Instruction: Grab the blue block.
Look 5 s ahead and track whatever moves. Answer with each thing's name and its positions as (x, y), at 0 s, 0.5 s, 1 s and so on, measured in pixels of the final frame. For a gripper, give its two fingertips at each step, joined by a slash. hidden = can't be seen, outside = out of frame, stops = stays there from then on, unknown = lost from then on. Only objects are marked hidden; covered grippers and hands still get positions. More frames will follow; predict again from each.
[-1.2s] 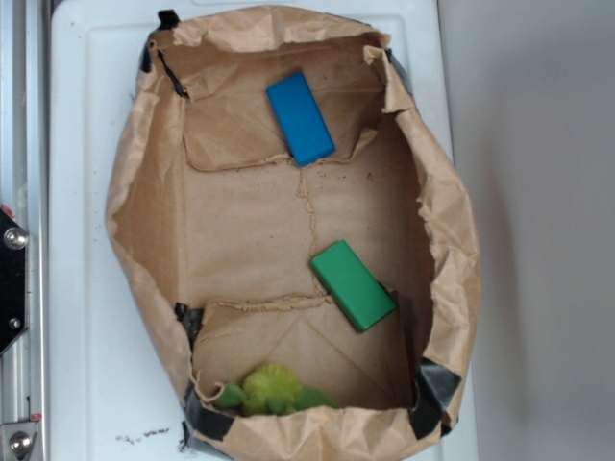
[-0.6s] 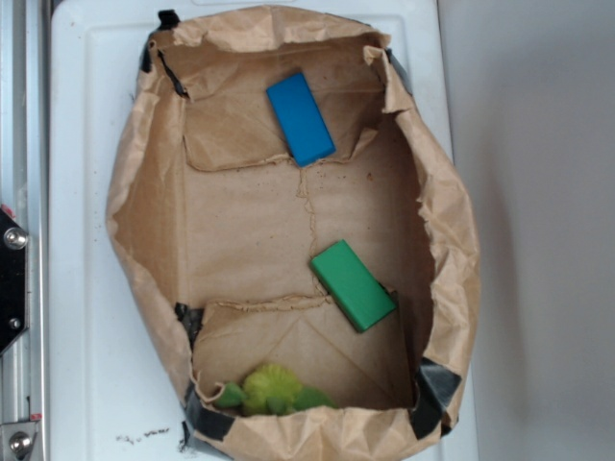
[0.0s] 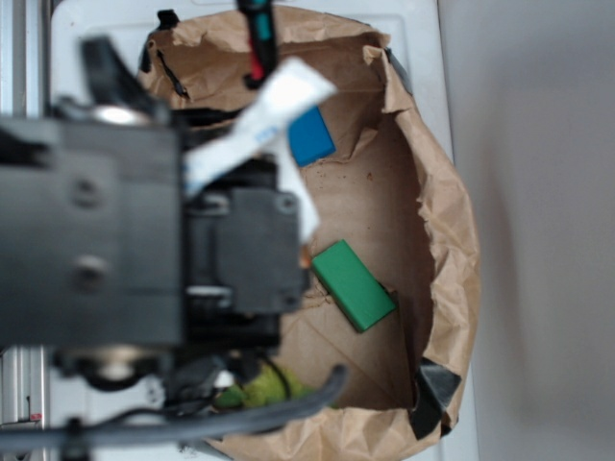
black robot gripper: (226, 312)/(226, 182) (284, 307)/(287, 179) (273, 283)/(290, 159) (255, 259)/(294, 143) (229, 245)/(300, 139) (238, 238)/(309, 136) (266, 213)/(331, 123) (276, 203)/(337, 118) (271, 182)/(328, 101) (265, 174)/(320, 94) (264, 173)/(319, 95)

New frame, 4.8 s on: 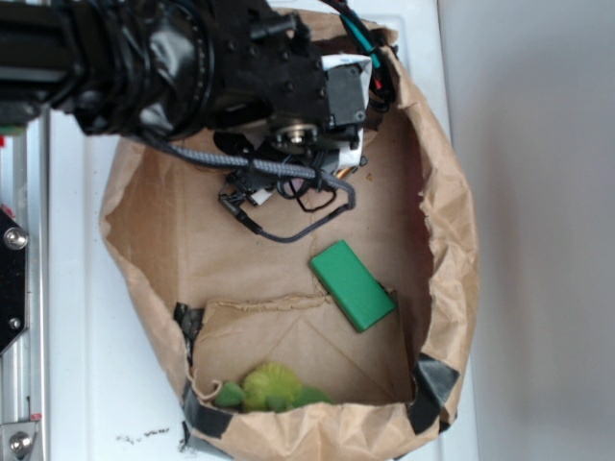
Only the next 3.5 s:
blue rectangular block: hidden hidden hidden (273, 130) (255, 144) (239, 169) (248, 227) (265, 251)
black robot gripper: (262, 173)/(318, 94) (268, 172)/(319, 98) (275, 167)/(314, 109) (282, 162)/(309, 119) (269, 180)/(294, 135) (258, 209)/(281, 159) (277, 263)/(290, 206) (303, 282)/(305, 222)

